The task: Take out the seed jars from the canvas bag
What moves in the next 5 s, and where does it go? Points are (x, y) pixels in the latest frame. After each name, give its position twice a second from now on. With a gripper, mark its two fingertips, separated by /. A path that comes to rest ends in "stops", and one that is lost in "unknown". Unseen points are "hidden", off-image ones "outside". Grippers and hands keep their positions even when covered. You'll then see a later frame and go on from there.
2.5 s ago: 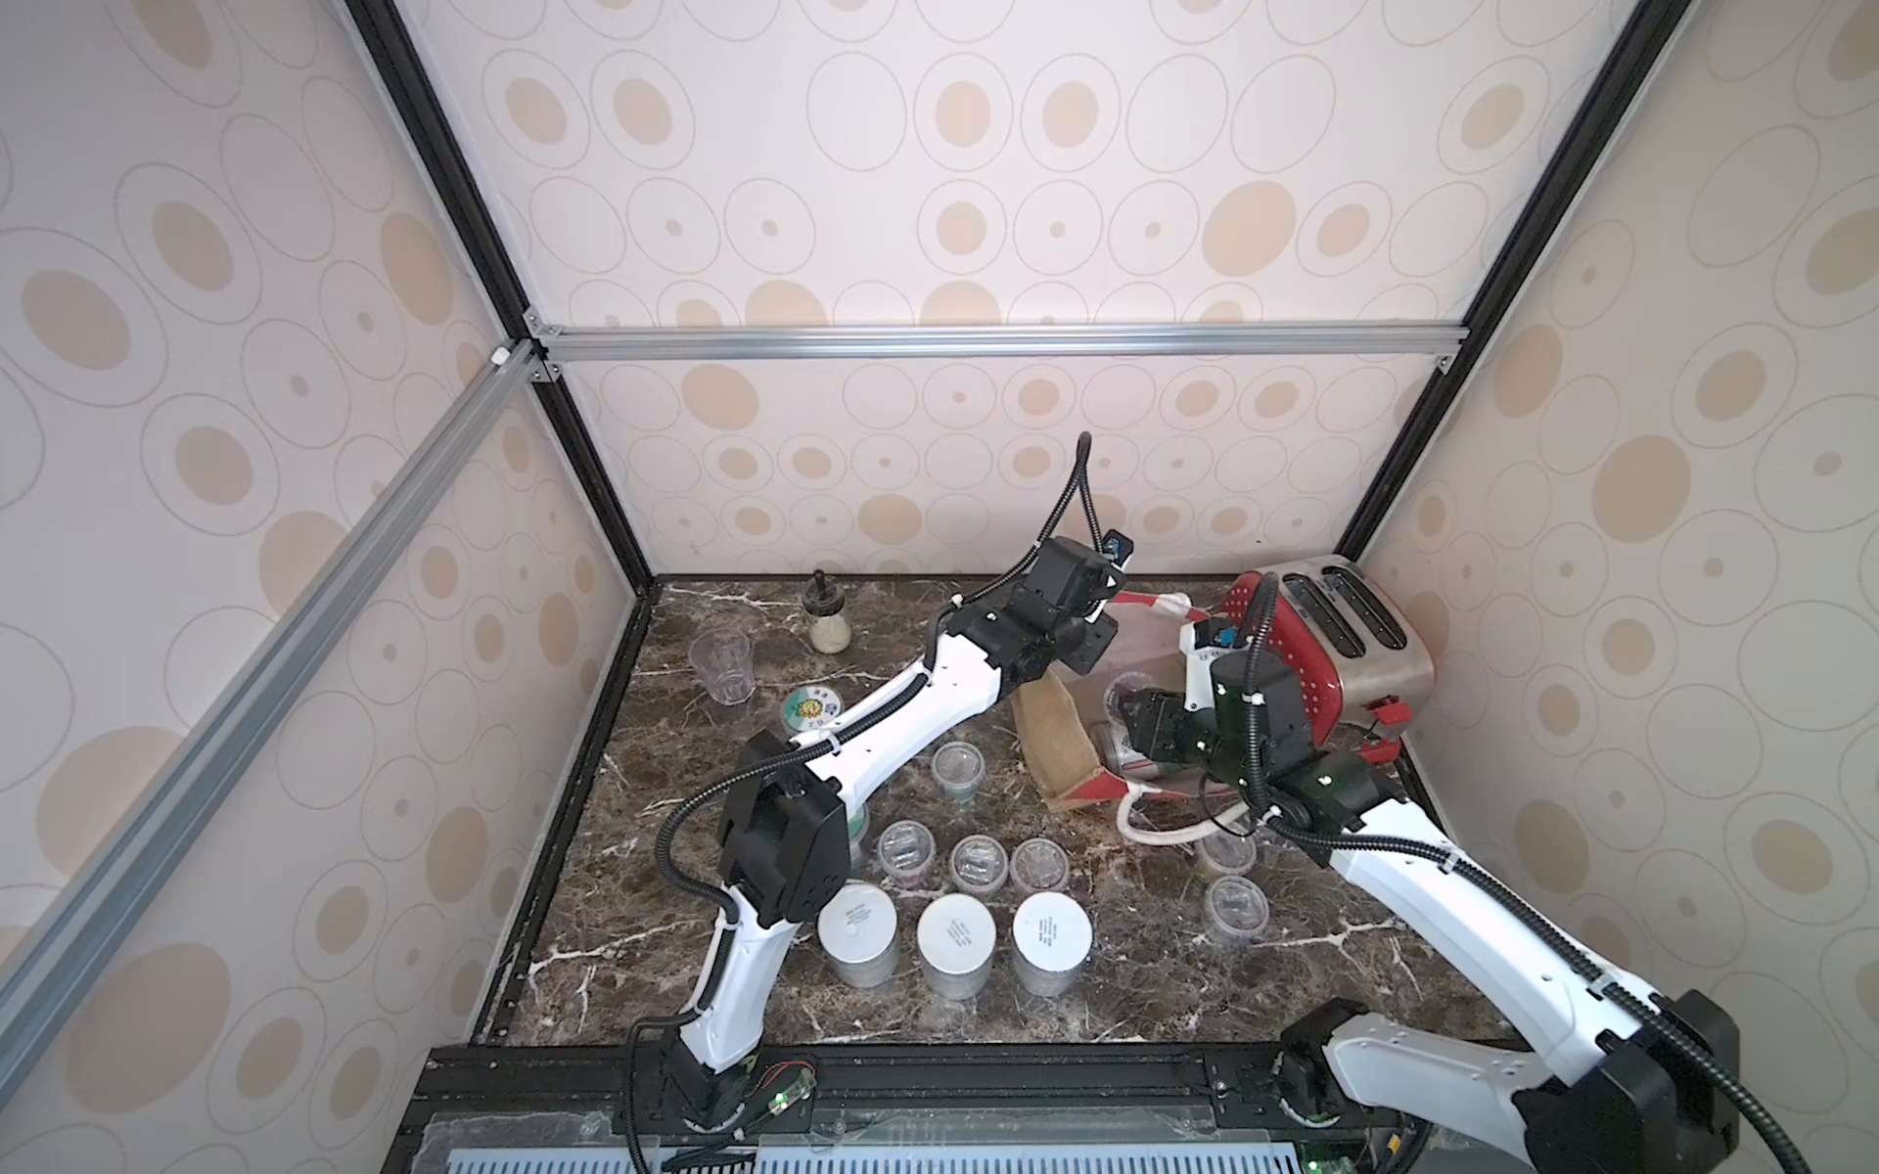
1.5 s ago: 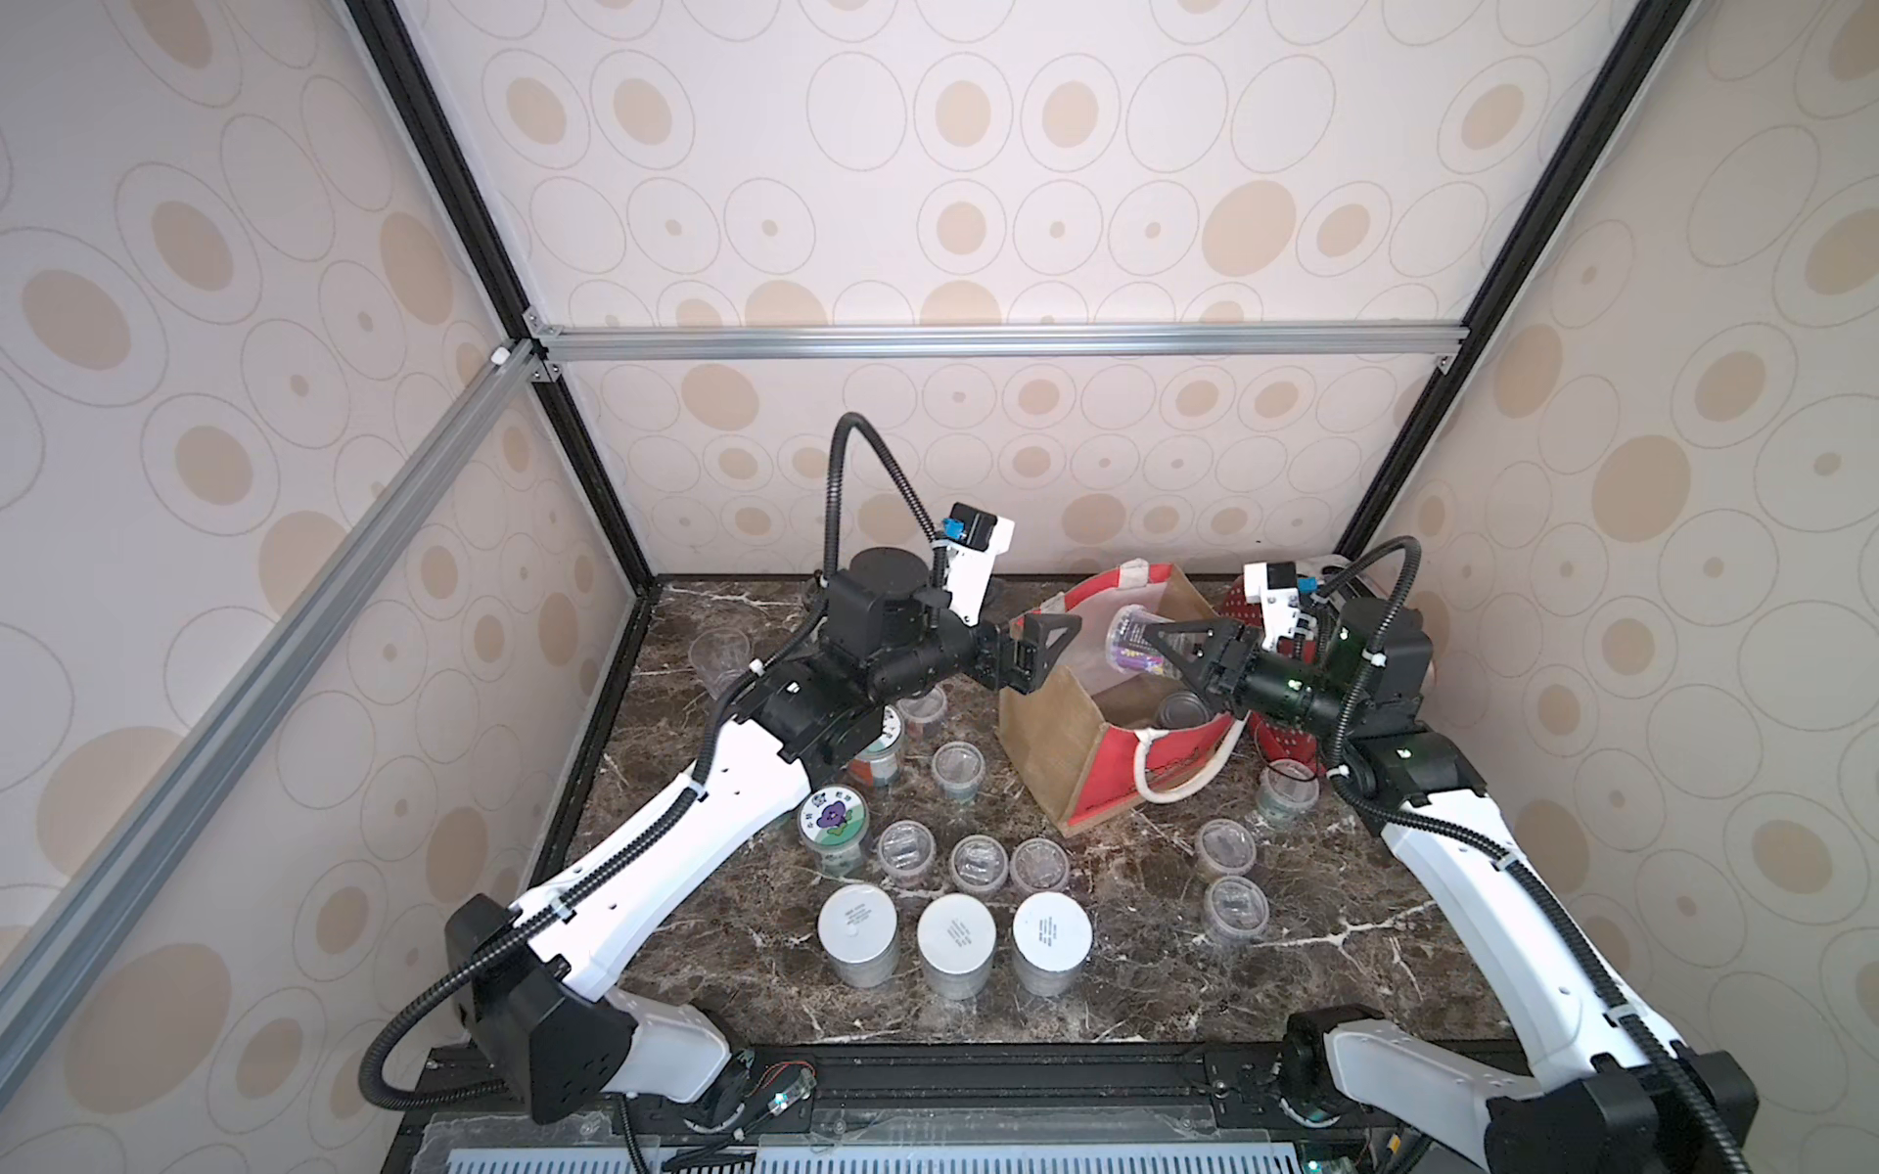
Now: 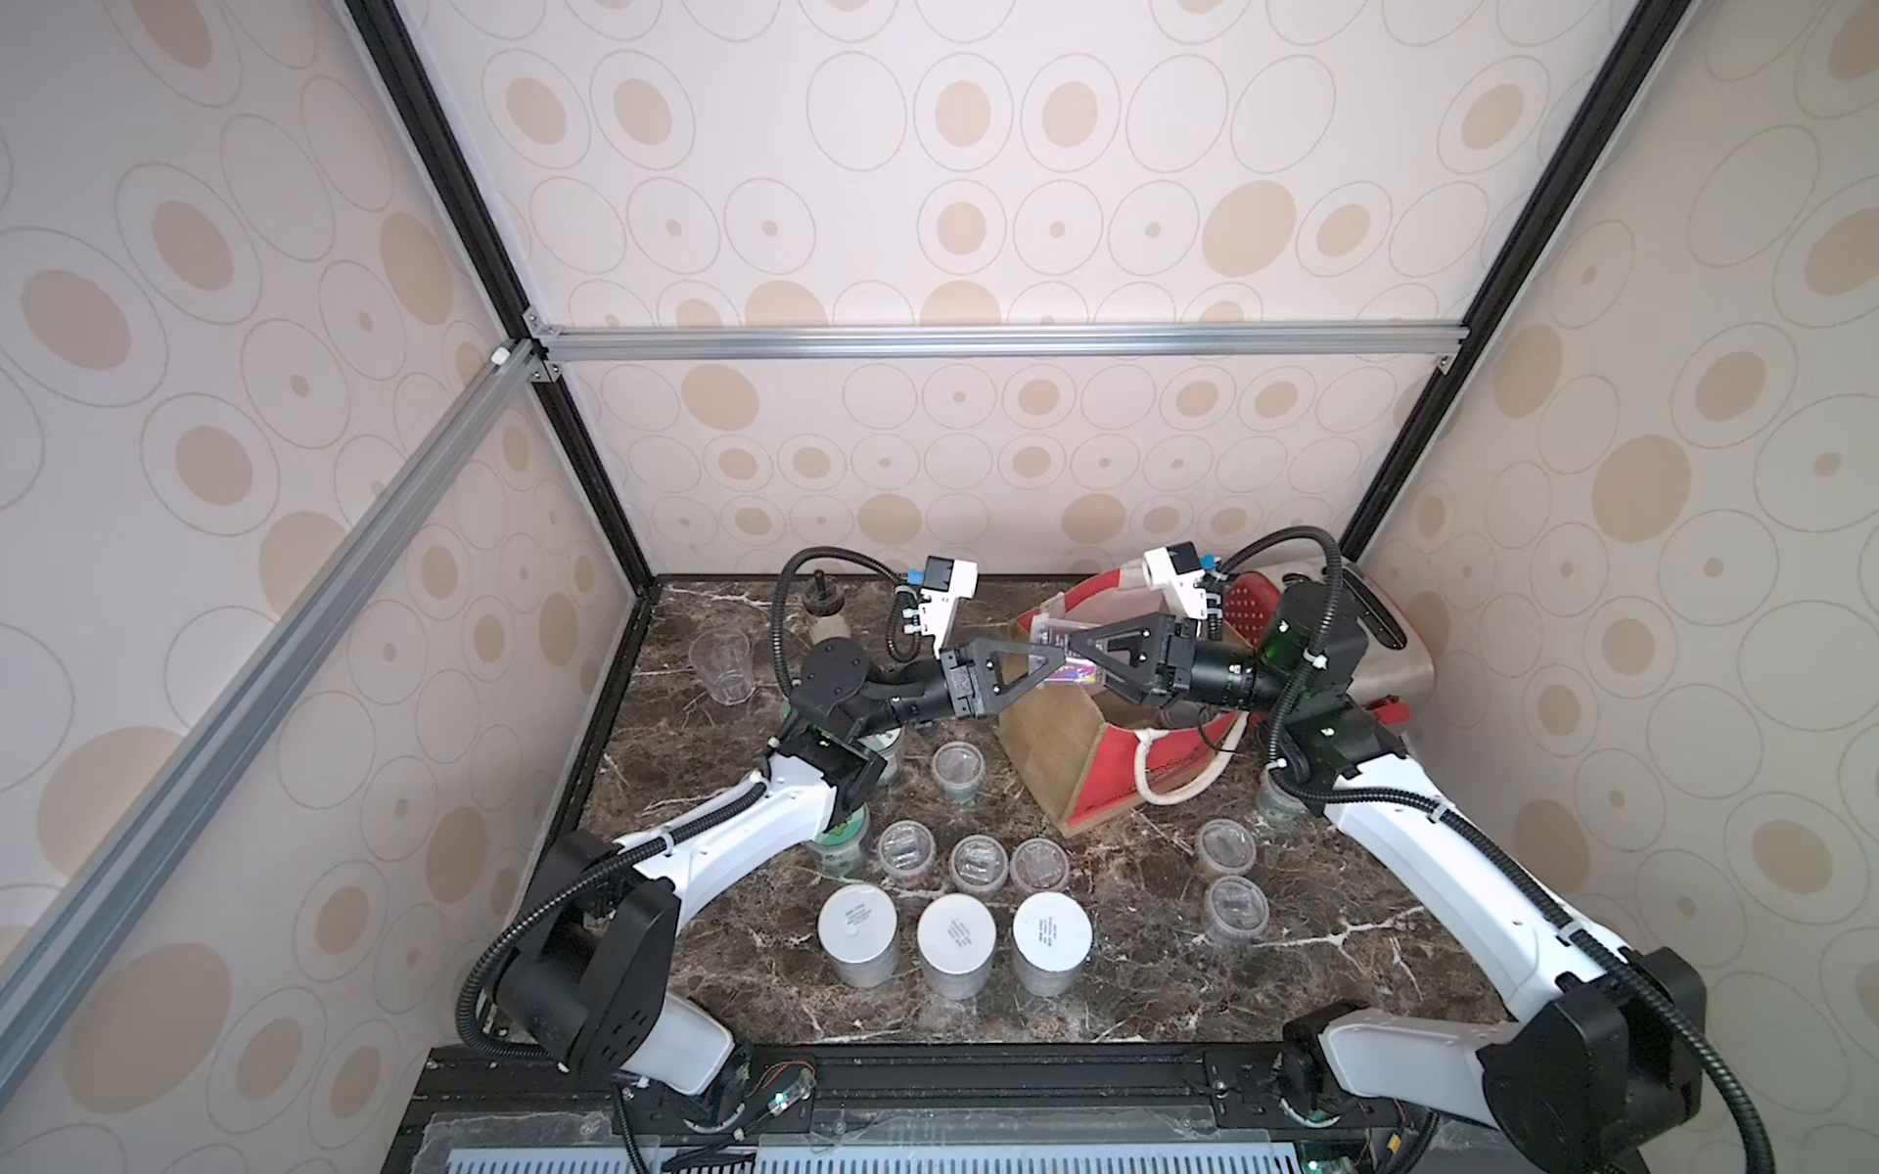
small clear jar with purple label: (1069, 655) (1058, 658) (1047, 658) (954, 661) (813, 663) hidden (740, 734) stops
robot's left gripper: (1056, 652)/(1060, 653) (1051, 653)/(1051, 651) (1044, 652)/(1046, 650) (941, 657)/(975, 651) (769, 662)/(820, 646) (702, 708)/(752, 688) (705, 746)/(764, 727) (687, 707)/(761, 683) (893, 526)/(975, 543) (1041, 568)/(1103, 609) (1042, 580)/(1086, 613)
robot's right gripper: (1071, 641)/(1068, 655) (1064, 649)/(1060, 661) (1060, 648)/(1059, 668) (1101, 641)/(1116, 671) (1103, 665)/(1125, 691) (1103, 671)/(1127, 696) (1106, 674)/(1130, 697) (1111, 668)/(1139, 692) (1122, 680)/(1158, 699) (1129, 715)/(1168, 731) (1130, 733)/(1169, 749)

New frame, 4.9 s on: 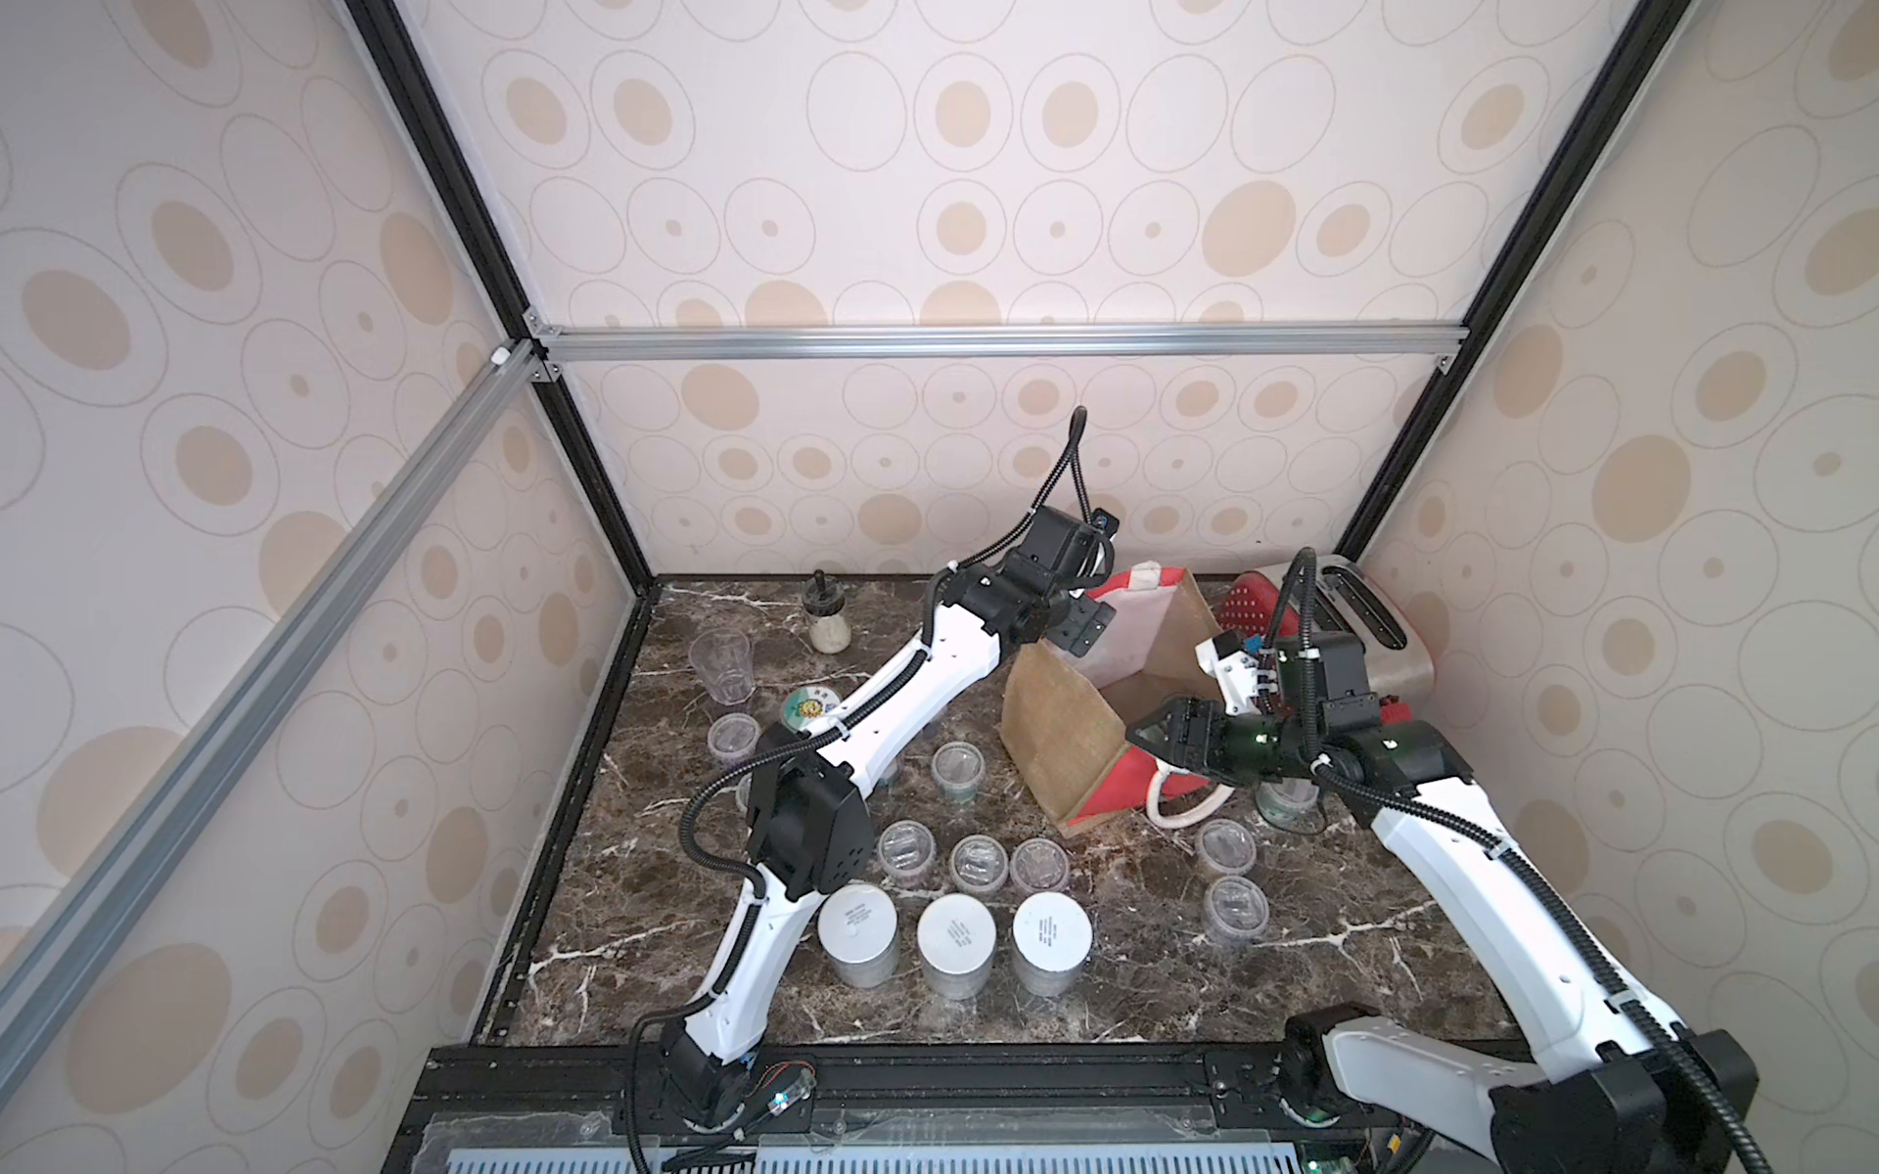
burlap canvas bag with red trim: (1119, 699) (1119, 699) (1115, 701) (1110, 702) (1104, 703) (1098, 704) (1092, 702) (1087, 699) stops
robot's left gripper: (1037, 574)/(1094, 617) (1076, 583)/(1079, 586) (1097, 547)/(1101, 551) (1115, 621)/(1119, 625) (1108, 631)/(1112, 636) (1079, 611)/(1082, 616) (1079, 621)/(1082, 625) stops
robot's right gripper: (1130, 732)/(1168, 748) (1130, 731)/(1168, 747) (1131, 709)/(1162, 722) (1116, 745)/(1157, 756) (1084, 742)/(1143, 723) (1072, 741)/(1135, 709) (1052, 706)/(1119, 700) (1047, 709)/(1109, 698) (1035, 699)/(1095, 689) (1023, 694)/(1085, 680) (1016, 726)/(1077, 714)

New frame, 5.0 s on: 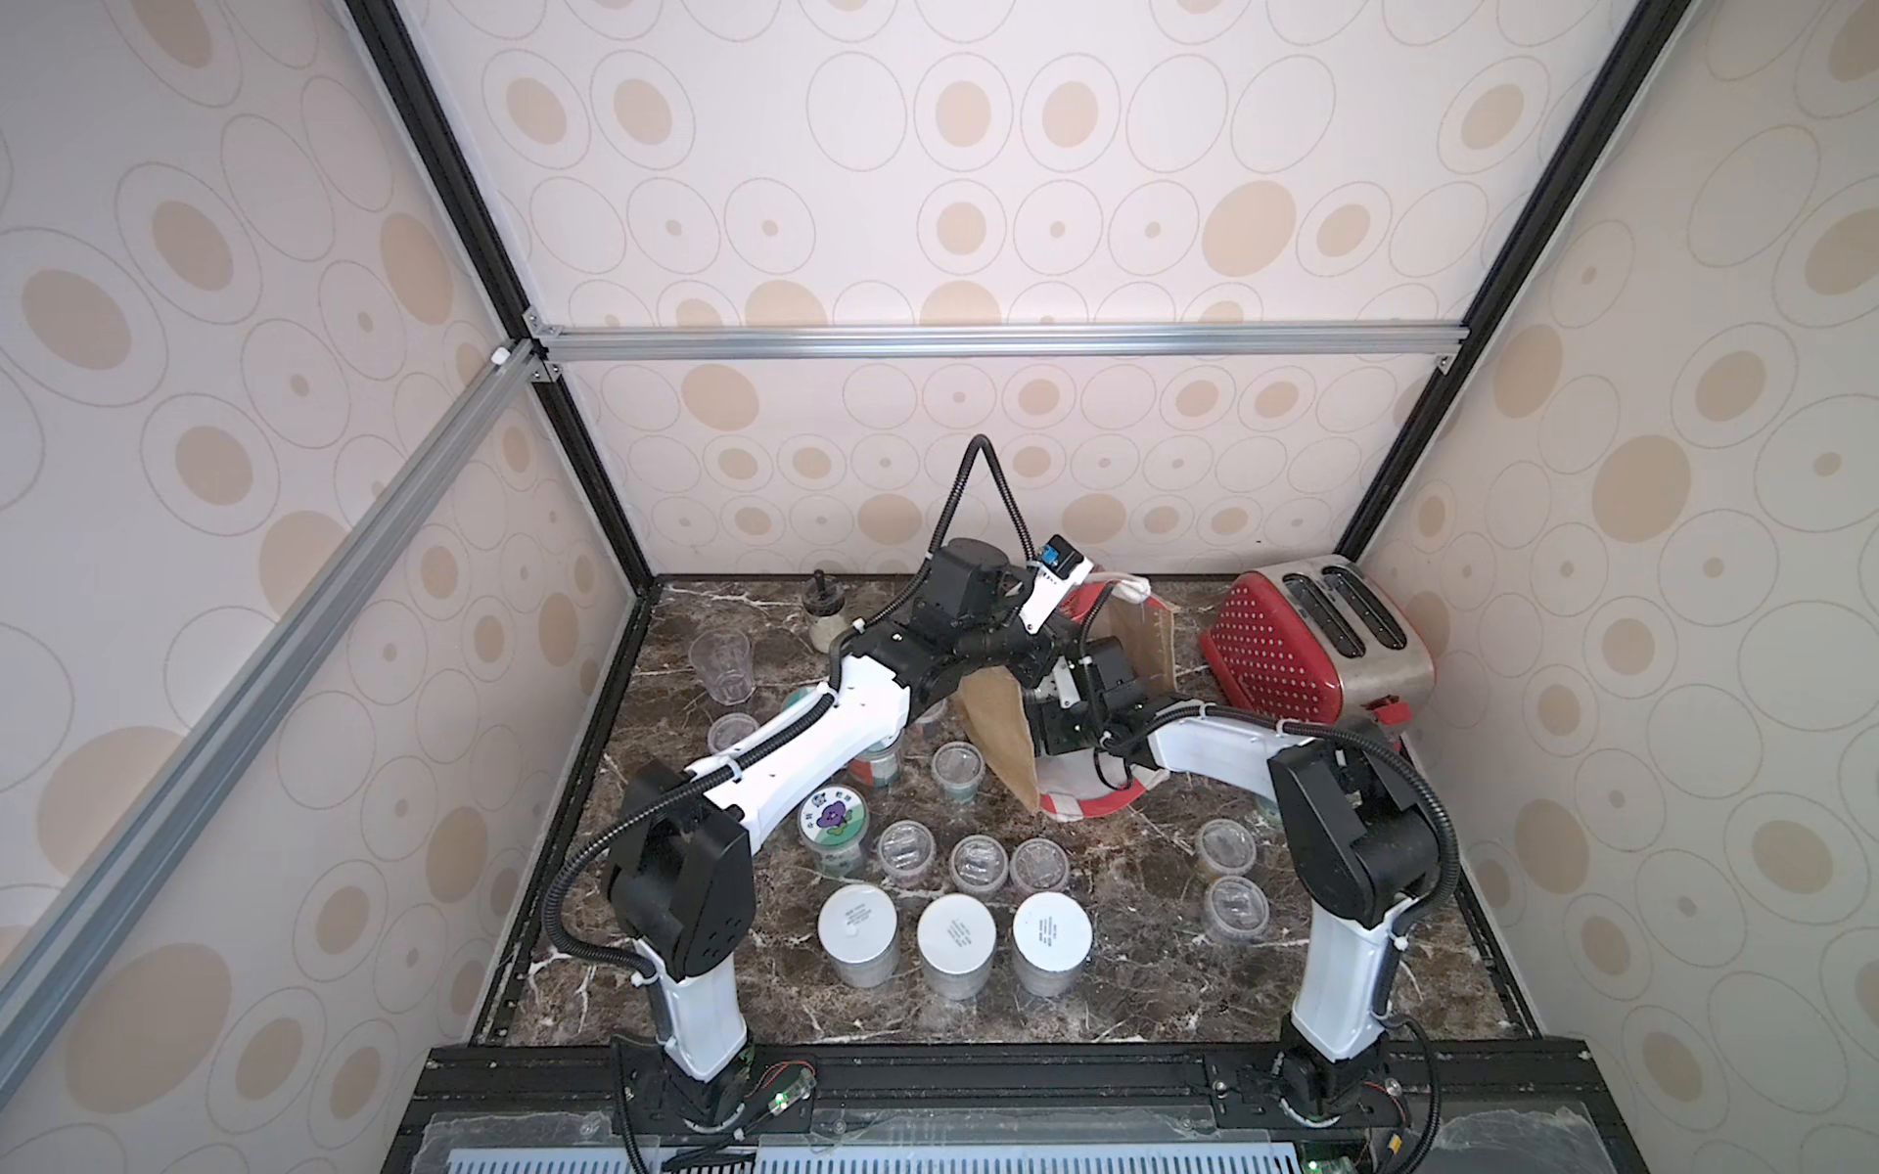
green seed jar with picture lid: hidden hidden hidden hidden hidden hidden hidden hidden (1108, 676) (1251, 666) (1207, 693)
robot's left gripper: (1079, 628)/(1082, 632) (1079, 624)/(1083, 628) (1080, 620)/(1083, 624) (1076, 616)/(1080, 619) (1066, 612)/(1069, 615) (1069, 611)/(1072, 614) (1069, 607)/(1073, 610) (1067, 602)/(1071, 605) (1053, 591)/(1057, 593) (1033, 585)/(1038, 587) (1029, 583)/(1034, 585)
robot's right gripper: (1016, 728)/(1077, 716) (1019, 724)/(1077, 713) (1029, 719)/(1071, 711) (1016, 688)/(1077, 678) (1010, 681)/(1072, 670) (995, 698)/(1054, 685) (999, 690)/(1051, 679) (1010, 689)/(1063, 681) (1085, 690)/(1133, 694) (1235, 660)/(1267, 694) (1190, 677)/(1216, 721)

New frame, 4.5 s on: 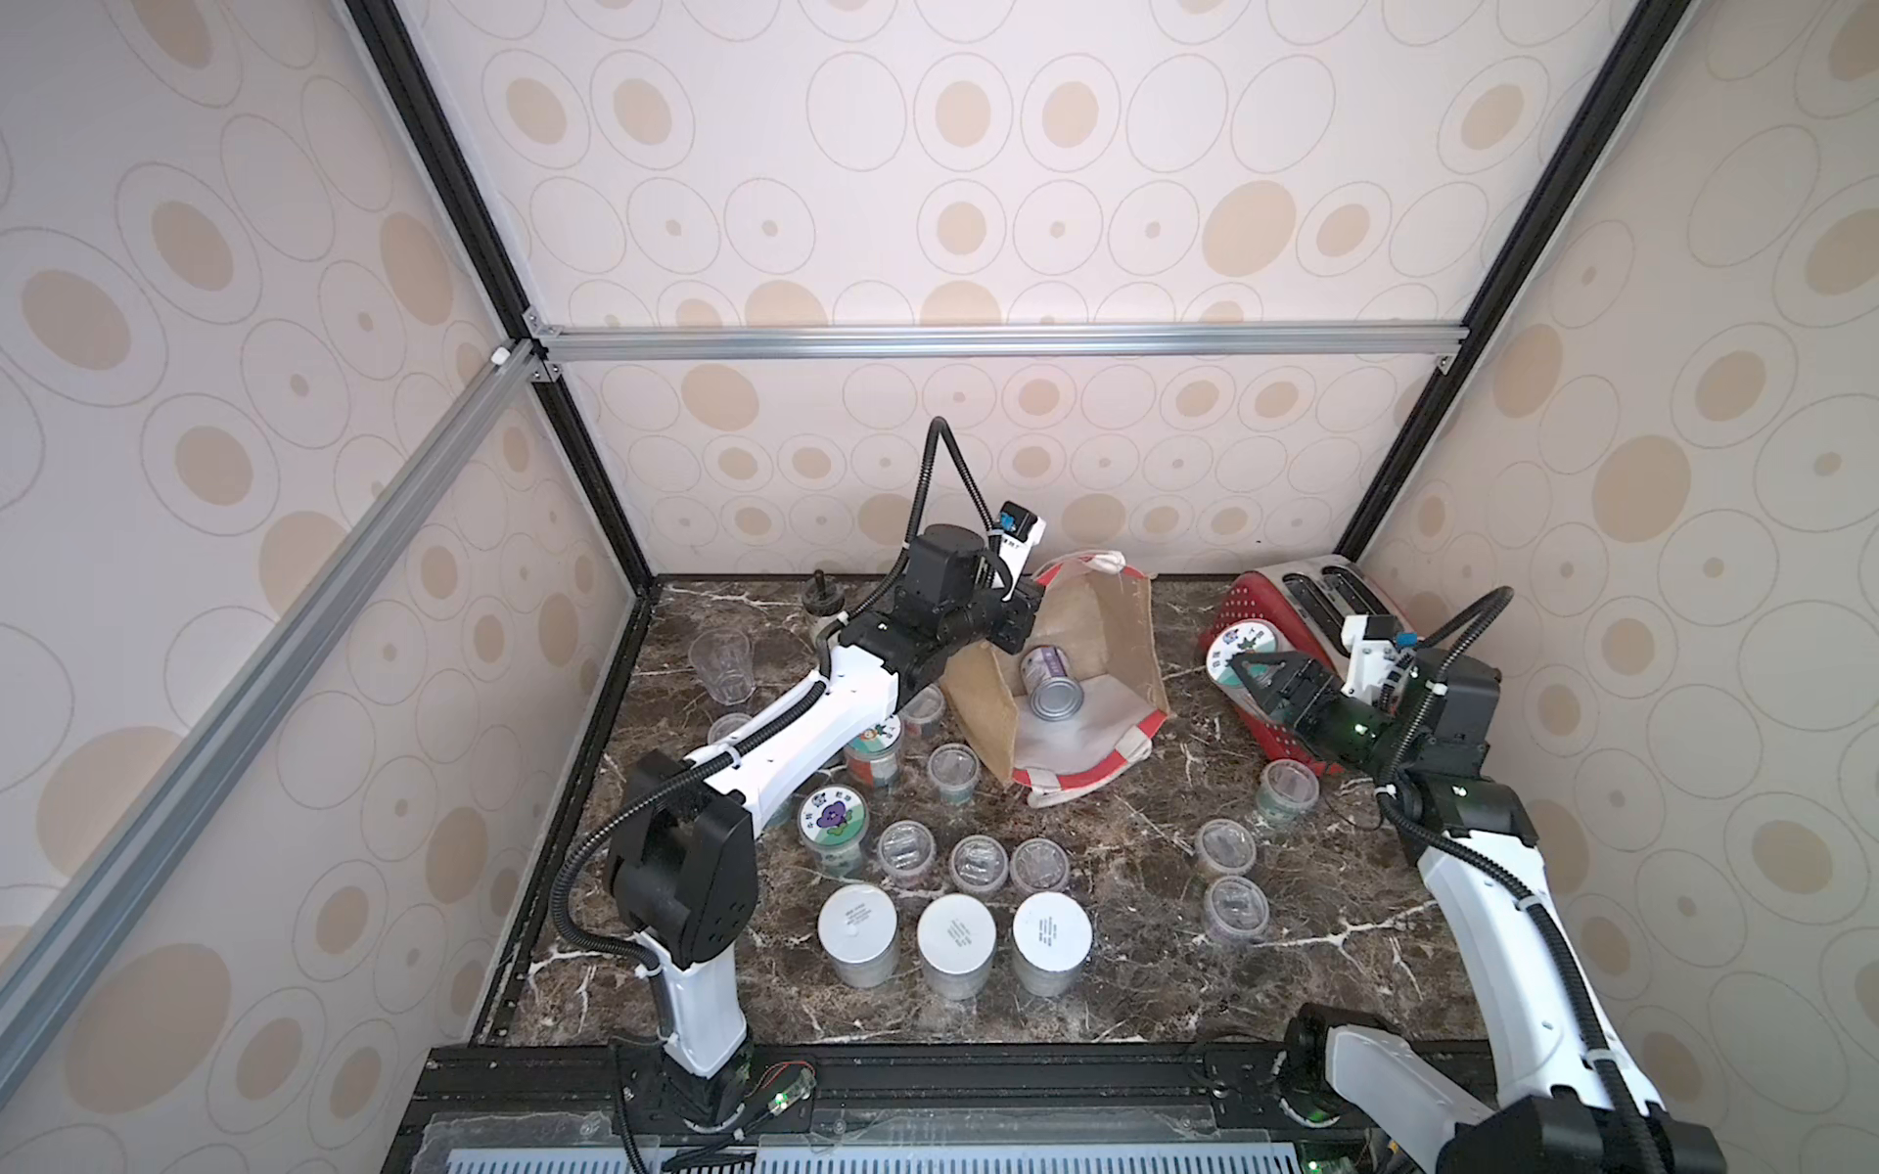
green seed jar with picture lid: (1251, 666) (1207, 693) (1185, 683) (1169, 677) (1173, 687) (1182, 701) (1167, 690) stops
robot's left gripper: (1033, 585)/(1038, 587) (1029, 583)/(1034, 585) (1021, 588)/(1025, 590) (1014, 584)/(1018, 587) (1016, 585)/(1020, 588) (1016, 586)/(1020, 588) (1017, 588)/(1021, 591) (986, 575)/(990, 577) (973, 579)/(978, 581) stops
robot's right gripper: (1235, 660)/(1267, 694) (1190, 677)/(1216, 721) (1148, 671)/(1176, 715) (1141, 658)/(1160, 703) (1149, 672)/(1170, 726) (1162, 687)/(1185, 743) (1181, 686)/(1212, 742) (1177, 658)/(1225, 710) (1138, 665)/(1194, 710) stops

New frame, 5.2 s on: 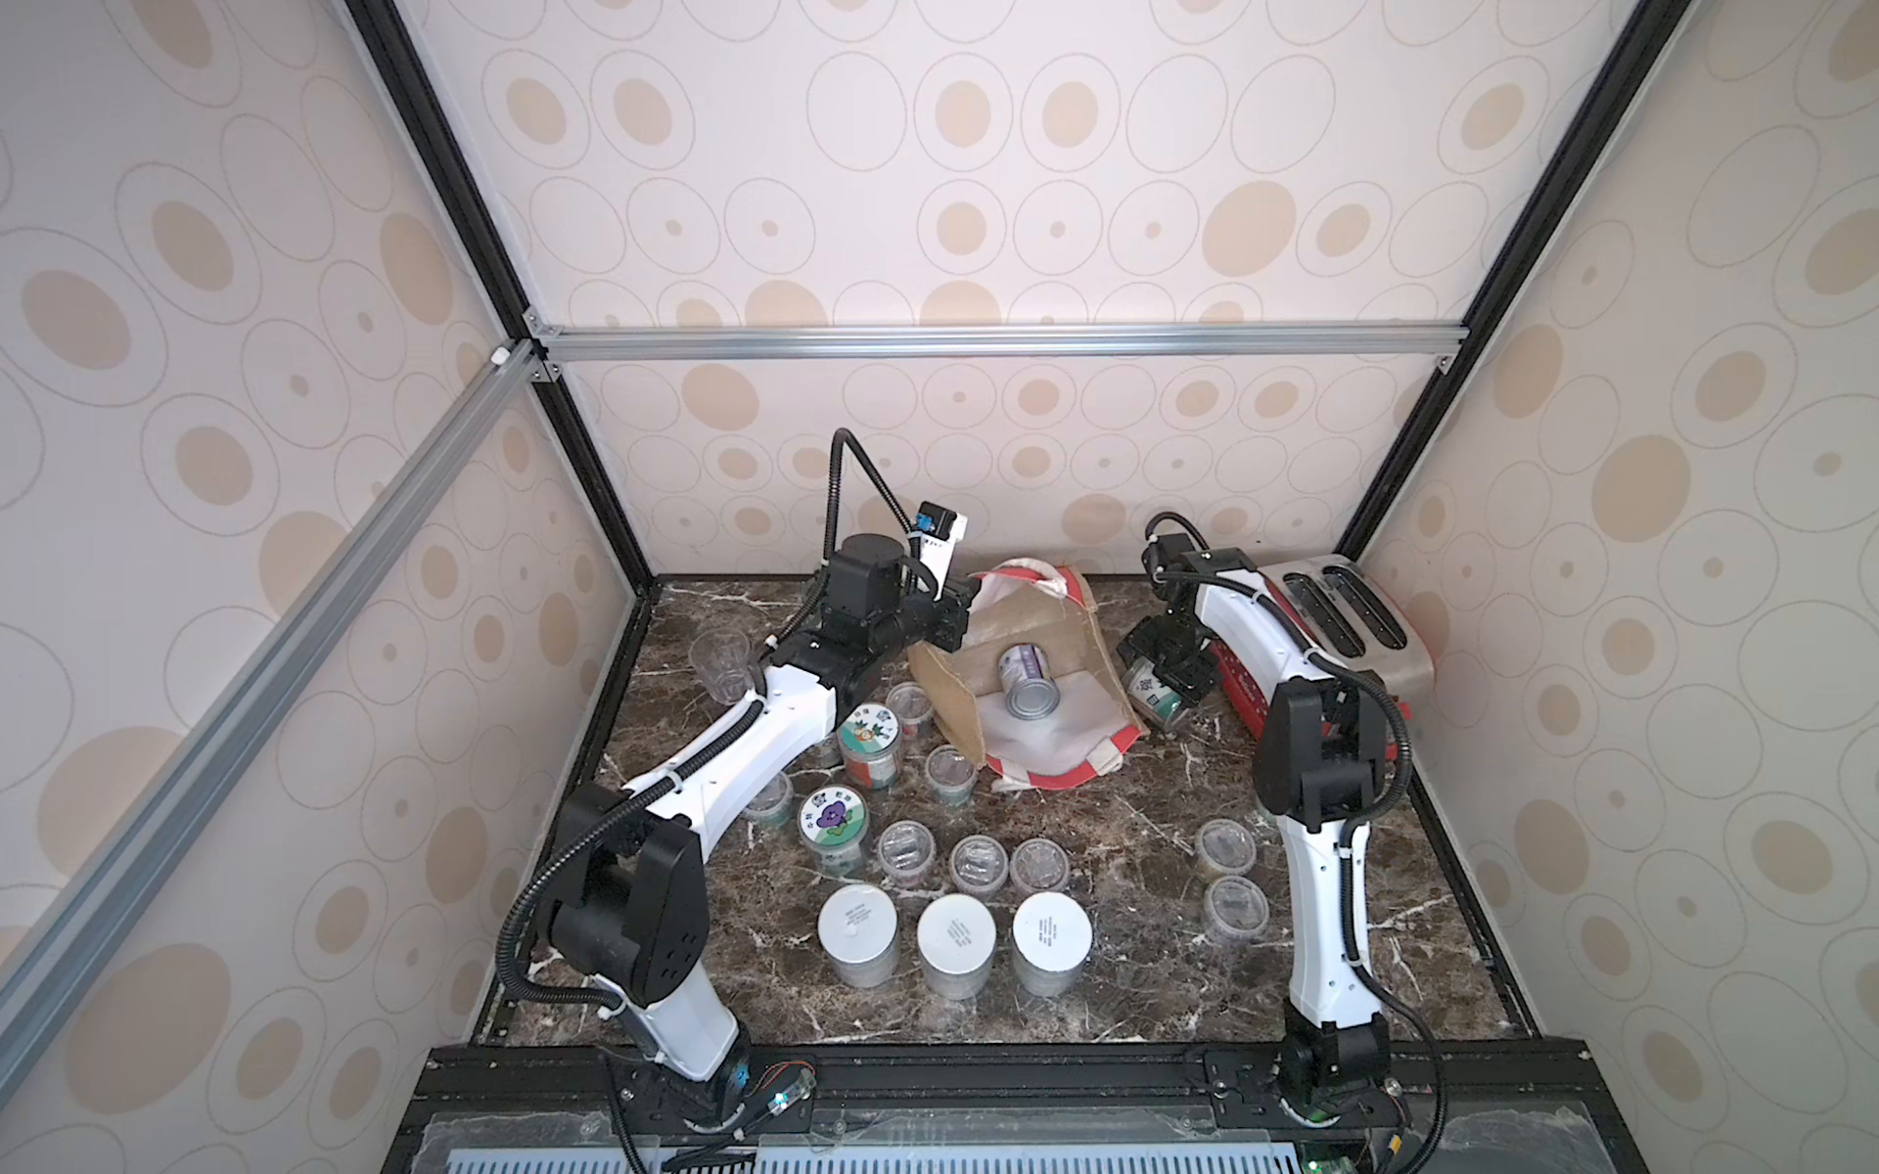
green seed jar with picture lid: (1157, 693) (1144, 690) (1131, 656) (1136, 665) (1150, 685) (1156, 698) (1157, 701) (1157, 708) (1157, 710) (1157, 710) hidden
robot's right gripper: (1133, 670)/(1180, 706) (1128, 669)/(1166, 716) (1119, 638)/(1133, 683) (1123, 653)/(1136, 706) (1139, 673)/(1156, 729) (1147, 690)/(1164, 746) (1151, 694)/(1162, 747) (1155, 703)/(1171, 757) (1167, 681)/(1202, 724) (1057, 711)/(1109, 704) (1020, 729)/(1082, 714)

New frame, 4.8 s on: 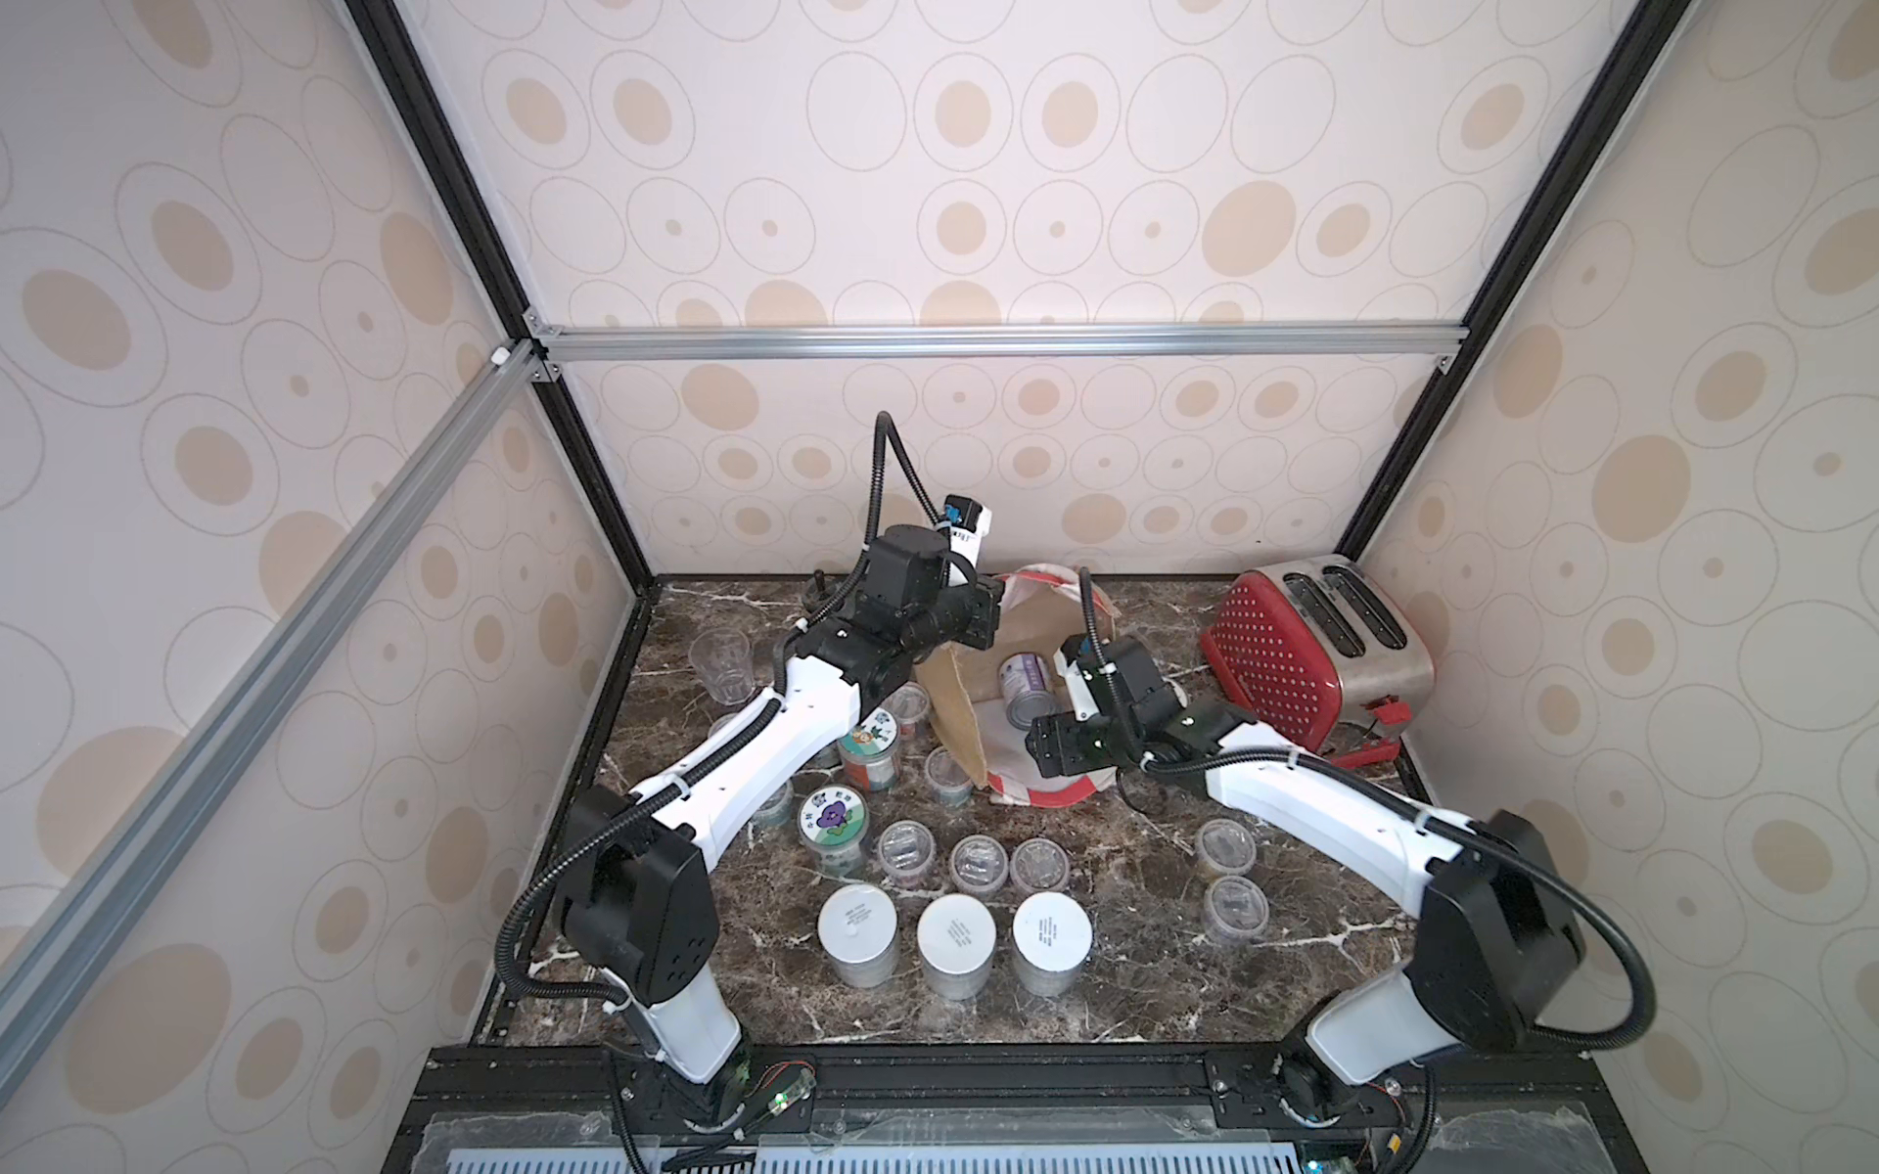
burlap canvas bag with red trim: (1025, 687) (1025, 690) (1025, 687) (1025, 680) (997, 631) (996, 614) stops
large seed jar with white and purple label: (1025, 690) (1022, 693) (1024, 693) (1036, 667) (1072, 630) (1091, 634) (1104, 649) (1107, 664) (1103, 680) (1098, 696) (1098, 696)
robot's left gripper: (998, 586)/(1003, 588) (1009, 593)/(1014, 594) (1021, 596)/(1025, 597) (1019, 581)/(1024, 582) (963, 555)/(967, 554) (914, 561)/(936, 550) (883, 539)/(941, 514) (1009, 612)/(1051, 610) (1058, 653)/(1092, 655) (1078, 681)/(1103, 679) (1087, 688)/(1097, 679)
robot's right gripper: (1028, 742)/(1084, 730) (1006, 707)/(1073, 690) (1000, 705)/(1059, 692) (1018, 699)/(1067, 690) (1043, 646)/(1092, 635) (1069, 649)/(1117, 635) (1083, 668)/(1130, 652) (1077, 697)/(1117, 669) (1071, 720)/(1106, 689) stops

